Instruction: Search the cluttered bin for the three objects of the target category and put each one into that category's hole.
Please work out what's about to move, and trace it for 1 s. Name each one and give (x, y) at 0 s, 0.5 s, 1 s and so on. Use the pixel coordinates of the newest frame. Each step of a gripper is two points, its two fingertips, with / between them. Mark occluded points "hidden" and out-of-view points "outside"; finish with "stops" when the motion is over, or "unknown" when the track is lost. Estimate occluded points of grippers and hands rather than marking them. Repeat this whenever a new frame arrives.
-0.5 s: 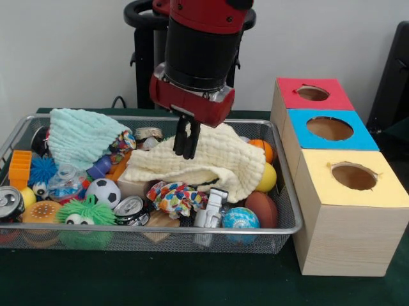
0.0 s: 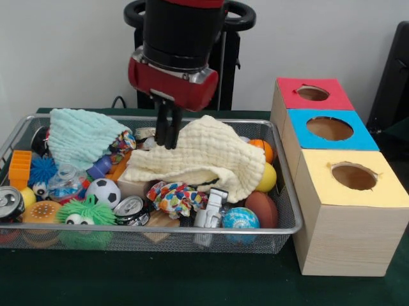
gripper: (159, 143)/(159, 143) (101, 119)/(101, 119) (39, 120)/(33, 117)

